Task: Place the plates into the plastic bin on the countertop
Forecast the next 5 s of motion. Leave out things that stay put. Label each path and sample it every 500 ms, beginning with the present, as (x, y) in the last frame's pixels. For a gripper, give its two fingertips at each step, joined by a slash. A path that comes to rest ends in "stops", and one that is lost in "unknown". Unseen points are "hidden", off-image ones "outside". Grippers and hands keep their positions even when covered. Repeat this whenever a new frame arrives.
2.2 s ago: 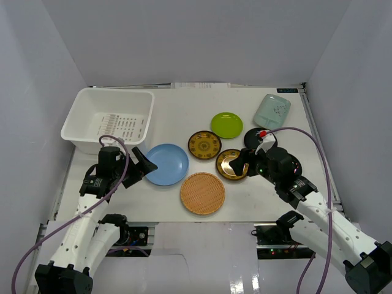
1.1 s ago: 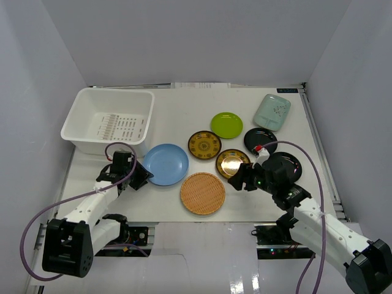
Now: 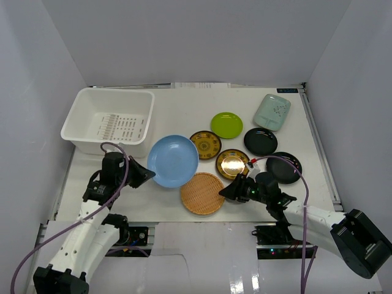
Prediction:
blue plate: (173, 161) (165, 102) (114, 102) (115, 118) (119, 130) stops
woven wicker plate: (203, 194) (199, 193) (202, 194) (212, 188) (215, 194) (214, 195) (210, 188) (193, 158) (159, 104) (129, 108) (123, 128)
robot's left gripper: (154, 173)/(154, 173) (144, 113)/(144, 113) (98, 120)/(98, 120) (98, 133)/(100, 130) (101, 125)/(113, 111) (139, 121)/(150, 115) (164, 151)/(172, 153) (166, 154)/(175, 159) (166, 135)/(173, 150) (156, 128)/(170, 137) (139, 122)/(157, 120)
robot's right gripper: (219, 192)/(224, 193) (220, 190)/(220, 190) (223, 189)/(223, 189) (218, 169)/(218, 169) (212, 149)/(212, 149) (228, 195)/(240, 197) (227, 195)/(227, 195) (212, 145)/(213, 145) (175, 99)/(175, 99) (140, 107)/(140, 107) (125, 116)/(138, 111)

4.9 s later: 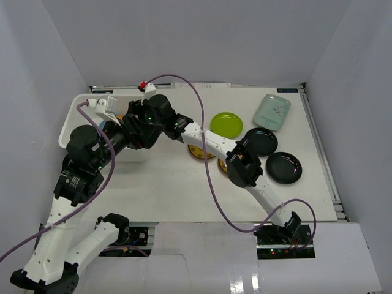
woven wicker plate: (123, 127) (121, 131) (121, 131) (121, 131) (121, 131) (121, 131) (121, 131) (120, 133) stops
yellow patterned plate: (205, 145) (205, 145) (205, 145) (204, 146) (199, 148) (169, 137) (118, 116) (122, 135) stops
yellow patterned plate: (235, 161) (235, 161) (235, 161) (235, 161) (233, 162) (228, 159) (218, 154) (175, 127) (135, 120) (114, 141) (120, 137)
robot's left gripper: (146, 123)/(163, 125) (149, 125)/(166, 120) (183, 151)/(197, 147) (184, 150)/(197, 146) (192, 143)/(192, 143) (168, 128)/(168, 128) (102, 122)/(102, 122) (99, 138)/(111, 121) (107, 100)/(120, 88) (118, 95)/(131, 86) (189, 119)/(202, 112)
robot's right gripper: (124, 117)/(136, 112) (172, 117)/(179, 115) (249, 156)/(259, 159) (249, 166)/(258, 170) (248, 167)/(251, 169) (248, 164)/(248, 164) (235, 154)/(235, 154) (190, 117)/(190, 117) (142, 107)/(142, 107) (128, 121)/(141, 115) (265, 126)/(268, 127)

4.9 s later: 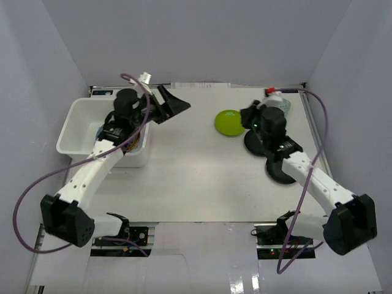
lime green plate: (230, 123) (230, 123) (230, 122) (227, 124) (196, 130) (138, 131) (120, 134) stops
black plate: (260, 142) (260, 142) (260, 142) (257, 142) (239, 140) (208, 127) (159, 118) (123, 126) (126, 144) stops
robot's left gripper: (176, 111)/(188, 104) (208, 135)/(221, 129) (215, 129)/(224, 125) (216, 125)/(216, 125) (198, 114)/(198, 114) (103, 117)/(103, 117) (101, 142)/(113, 126) (101, 100)/(114, 87) (137, 107)/(147, 98) (229, 150)/(240, 150) (255, 169)/(267, 170)
robot's right gripper: (237, 110)/(238, 110) (287, 148)/(295, 155) (279, 140)/(285, 145) (272, 142)/(274, 144) (262, 143)/(262, 143) (233, 124)/(233, 124) (174, 111)/(174, 111) (138, 113)/(138, 113) (142, 115)/(153, 112) (277, 114)/(284, 118) (285, 118)/(291, 121)

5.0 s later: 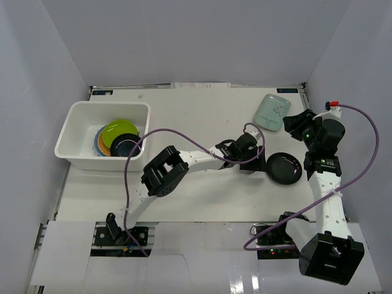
black plate: (284, 168) (286, 170) (211, 114) (125, 112) (125, 134) (123, 135) (123, 135) (123, 135) (123, 135) hidden hidden
pale green rectangular plate: (272, 112) (272, 112) (272, 112) (272, 112) (272, 112) (272, 112) (261, 109) (209, 92) (156, 87) (125, 117) (119, 129)
robot's left gripper: (255, 169)/(267, 170) (270, 165)/(270, 165) (209, 132)/(209, 132) (108, 126)/(108, 126) (107, 144)/(117, 130) (123, 125)/(136, 115) (163, 125)/(175, 128) (167, 115)/(173, 128) (154, 107)/(159, 128) (155, 116)/(161, 132) (156, 116)/(163, 130)
robot's right gripper: (285, 118)/(291, 121) (278, 121)/(284, 124) (278, 116)/(286, 120) (257, 125)/(264, 128) (267, 132)/(277, 139) (274, 123)/(281, 132) (279, 119)/(279, 119) (264, 104)/(264, 104) (167, 84)/(167, 84) (129, 121)/(130, 121) (125, 119)/(136, 114)

